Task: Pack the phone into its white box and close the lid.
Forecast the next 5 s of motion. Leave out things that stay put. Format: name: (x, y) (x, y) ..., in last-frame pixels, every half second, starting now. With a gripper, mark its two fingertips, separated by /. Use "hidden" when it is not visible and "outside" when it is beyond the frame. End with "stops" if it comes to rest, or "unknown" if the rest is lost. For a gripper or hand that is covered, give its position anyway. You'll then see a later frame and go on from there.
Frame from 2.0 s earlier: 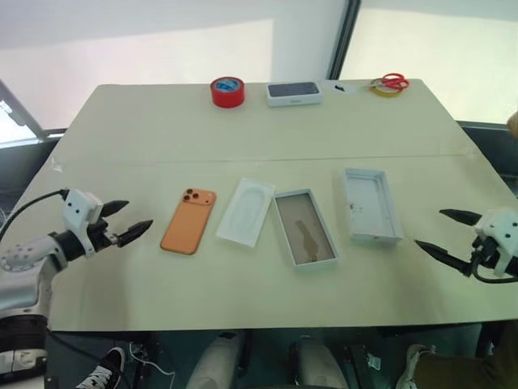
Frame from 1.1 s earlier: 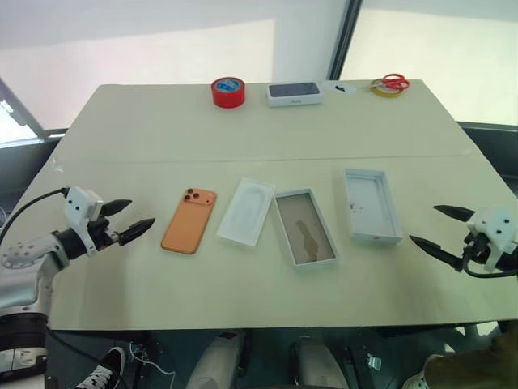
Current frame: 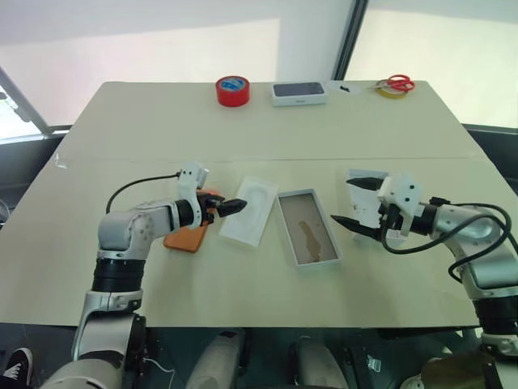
white insert tray: (250, 211) (253, 211) (250, 203) (245, 184) (250, 173) (267, 177) (283, 185) (289, 198) (285, 198) (286, 196) (281, 196)
white box base with brown interior: (310, 229) (310, 229) (310, 228) (312, 225) (294, 214) (290, 201) (289, 201) (288, 201) (285, 200) stops
left gripper: (225, 199)/(248, 203) (237, 209)/(251, 207) (233, 204)/(237, 202) (228, 187)/(231, 185) (233, 177)/(235, 174) (249, 181)/(251, 179) (266, 187)/(269, 184) (268, 186)/(272, 184) (233, 190)/(243, 195) (199, 184)/(208, 192) (191, 180)/(201, 188)
right gripper: (346, 182)/(330, 216) (342, 178)/(326, 213) (333, 199)/(323, 227) (312, 256)/(312, 262) (292, 232)/(291, 252) (315, 201)/(310, 227) (343, 188)/(334, 213) (337, 185)/(329, 206) (306, 175)/(305, 177) (282, 188)/(282, 190) (270, 189)/(270, 191)

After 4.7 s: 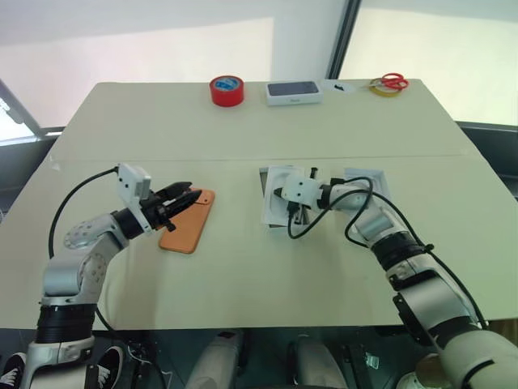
white insert tray: (284, 196) (280, 196) (278, 196) (279, 196) (281, 196) (282, 195) (282, 198) (282, 202) (281, 207) stops
white box base with brown interior: (285, 200) (283, 200) (282, 200) (282, 200) (283, 200) (283, 201) (282, 202) (283, 206) (281, 211) stops
left gripper: (193, 183)/(202, 191) (191, 179)/(201, 186) (190, 176)/(200, 183) (191, 176)/(201, 183) (193, 175)/(203, 182) (194, 174)/(204, 181) (195, 175)/(205, 181) (195, 175)/(206, 182) (188, 179)/(198, 185) (152, 194)/(162, 195) (157, 212)/(177, 214)
right gripper: (274, 190)/(274, 193) (267, 188)/(267, 190) (263, 187)/(263, 190) (267, 194)/(267, 196) (288, 213)/(288, 214) (286, 210)/(286, 212) (279, 204)/(279, 206) (274, 202)/(274, 204) (256, 209)/(256, 211) (201, 193)/(201, 194) (198, 220)/(198, 222)

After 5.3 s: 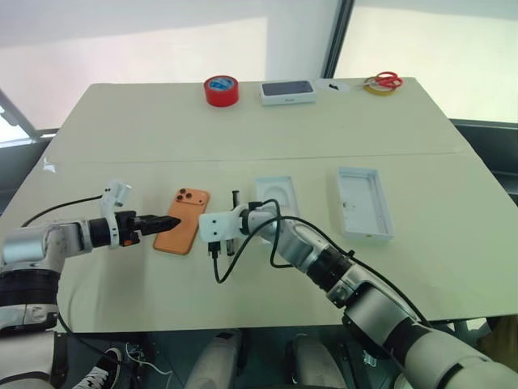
orange phone: (183, 220) (190, 223) (193, 220) (193, 218) (197, 213) (209, 205) (213, 202) (216, 194) (228, 194) (236, 191) (248, 198)
white insert tray: (280, 207) (280, 207) (280, 207) (280, 207) (280, 207) (280, 207) (279, 208) (268, 209) (254, 204) stops
white box base with brown interior: (280, 211) (280, 211) (280, 211) (280, 211) (280, 211) (281, 211) (280, 212) (268, 213) (254, 209) stops
left gripper: (160, 219)/(181, 220) (171, 224)/(187, 222) (185, 222)/(206, 219) (192, 225)/(202, 222) (201, 222)/(205, 219) (213, 214)/(217, 212) (217, 212)/(221, 209) (220, 204)/(224, 202) (231, 204)/(236, 202) (240, 200)/(244, 198) (245, 204)/(254, 199)
right gripper: (200, 224)/(200, 226) (206, 221)/(206, 224) (210, 220)/(210, 223) (210, 219)/(210, 221) (230, 213)/(231, 233) (273, 234)/(278, 265) (276, 238)/(278, 255) (270, 242)/(270, 247) (253, 233)/(251, 249) (281, 190)/(276, 224) (283, 181)/(276, 216)

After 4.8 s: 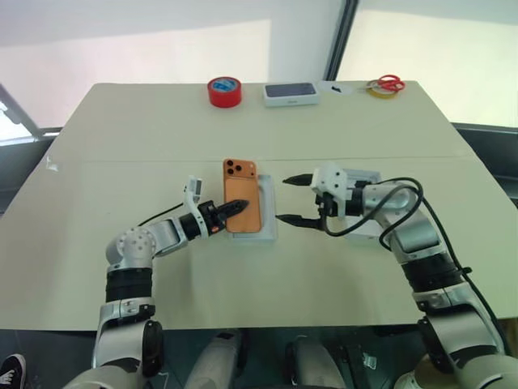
orange phone: (242, 195) (257, 203) (256, 205) (259, 205) (261, 205) (304, 211) (316, 214) (312, 213) stops
white insert tray: (253, 204) (255, 204) (254, 204) (257, 205) (260, 206) (303, 211) (315, 214) (311, 213) stops
white box base with brown interior: (253, 209) (255, 209) (254, 209) (257, 209) (260, 210) (303, 215) (315, 218) (310, 217) stops
white box lid with phone picture: (367, 206) (367, 206) (367, 206) (368, 206) (370, 207) (386, 214) (386, 214) (378, 209) (376, 208) stops
left gripper: (244, 204)/(249, 202) (246, 203)/(260, 194) (229, 203)/(240, 200) (233, 205)/(239, 205) (236, 208)/(238, 211) (278, 212)/(280, 214) (290, 213)/(292, 215) (276, 214)/(279, 216) (237, 188)/(252, 214) (211, 184)/(222, 217) (214, 186)/(225, 220)
right gripper: (282, 181)/(275, 216) (285, 182)/(277, 216) (287, 182)/(278, 211) (283, 196)/(279, 212) (280, 211)/(280, 213) (323, 216)/(323, 219) (336, 222)/(336, 224) (337, 211)/(336, 214) (363, 171)/(338, 194) (368, 197)/(338, 207) (358, 200)/(336, 207)

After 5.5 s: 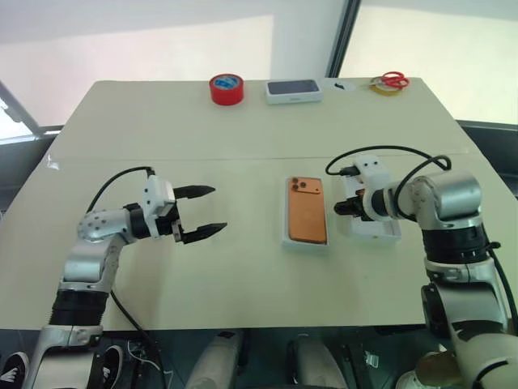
white box lid with phone picture: (372, 206) (366, 184) (295, 158) (277, 169) (276, 190) (283, 198) (294, 207) (296, 214) stops
left gripper: (216, 189)/(227, 224) (218, 189)/(229, 215) (228, 192)/(231, 198) (242, 195)/(244, 197) (258, 198)/(259, 200) (273, 194)/(274, 196) (290, 193)/(291, 195) (292, 192)/(294, 194) (273, 177)/(275, 179) (262, 199)/(264, 202) (271, 216)/(273, 218)
right gripper: (348, 203)/(334, 208) (341, 191)/(336, 193) (284, 165)/(281, 163) (269, 171)/(266, 168) (268, 185)/(265, 183) (279, 190)/(275, 187) (309, 210)/(306, 207) (330, 214)/(327, 211) (350, 194)/(348, 192) (338, 209)/(336, 209) (329, 214)/(327, 214)

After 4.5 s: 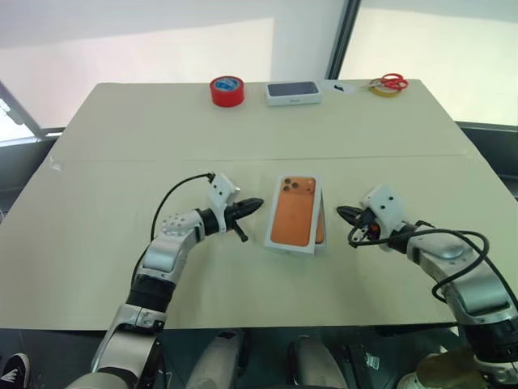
white box lid with phone picture: (295, 214) (297, 215) (302, 213) (307, 211) stops
left gripper: (262, 199)/(264, 202) (271, 216)/(273, 218) (273, 210)/(275, 212) (276, 205)/(277, 206) (281, 192)/(283, 194) (287, 202)/(290, 204) (286, 196)/(288, 198) (281, 192)/(282, 194) (279, 195)/(280, 198) (278, 198)/(280, 201) (278, 183)/(280, 185)
right gripper: (338, 209)/(336, 209) (329, 214)/(327, 214) (333, 214)/(331, 214) (337, 213)/(335, 215) (344, 205)/(342, 207) (331, 218)/(330, 219) (326, 214)/(325, 215) (332, 200)/(330, 202) (337, 198)/(335, 200) (338, 204)/(337, 205) (354, 202)/(352, 203)

